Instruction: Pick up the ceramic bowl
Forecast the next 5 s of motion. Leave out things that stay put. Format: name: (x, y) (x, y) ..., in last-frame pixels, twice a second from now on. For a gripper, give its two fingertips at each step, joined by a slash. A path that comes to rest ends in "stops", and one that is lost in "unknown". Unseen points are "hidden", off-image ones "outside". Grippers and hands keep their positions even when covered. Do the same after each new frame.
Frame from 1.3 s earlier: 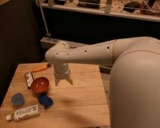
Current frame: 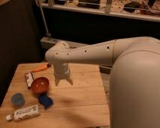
robot's right gripper: (56, 84)/(72, 83) (56, 84)/(72, 83) (56, 84)/(72, 83) (56, 84)/(72, 83) (48, 78)/(64, 76) (44, 75)/(59, 72) (40, 75)/(55, 72) (40, 77)/(54, 74) (42, 80)/(56, 76) (43, 81)/(56, 78) (45, 82)/(54, 78)

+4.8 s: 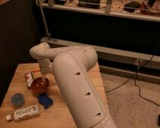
red-brown ceramic bowl: (40, 86) (41, 85) (41, 84) (41, 84) (40, 84) (40, 84) (40, 84) (39, 84) (39, 84) (39, 85) (42, 79)
robot's right gripper: (43, 82)/(56, 78) (47, 81)/(51, 80) (48, 80)/(49, 80) (48, 81)/(50, 79) (42, 82)/(54, 77) (41, 83)/(56, 76) (41, 83)/(56, 77) (42, 85)/(56, 78) (46, 84)/(52, 81) (48, 82)/(49, 82) (50, 75)/(51, 75)

